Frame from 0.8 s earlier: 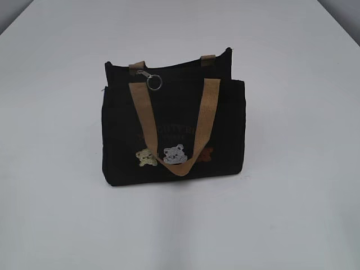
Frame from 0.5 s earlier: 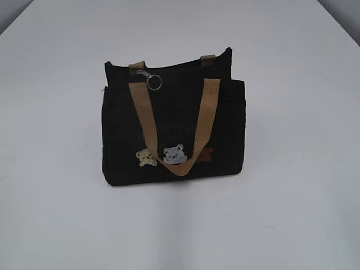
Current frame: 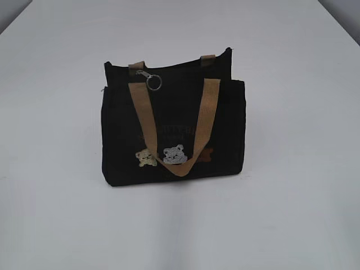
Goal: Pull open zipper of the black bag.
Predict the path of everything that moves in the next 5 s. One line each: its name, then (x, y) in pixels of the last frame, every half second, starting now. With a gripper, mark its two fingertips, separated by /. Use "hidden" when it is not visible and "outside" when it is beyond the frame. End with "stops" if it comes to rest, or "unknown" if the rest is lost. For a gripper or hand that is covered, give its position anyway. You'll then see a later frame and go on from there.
metal zipper pull with ring: (151, 80) (151, 80) (151, 80) (151, 80) (150, 81) (156, 82) (207, 79) (220, 77) (215, 75) stops
robot's left gripper: outside (23, 82)/(39, 100) (106, 95)/(117, 109) (126, 111)/(128, 113) (126, 111)/(128, 113) (125, 111)/(127, 113) (130, 109)/(132, 111) (114, 102)/(119, 106) (25, 114)/(41, 118) outside outside
robot's right gripper: outside outside outside (264, 99)/(274, 88) (163, 75)/(169, 62) (149, 78)/(149, 77) (226, 72)/(226, 72) (259, 65)/(278, 64) outside outside outside

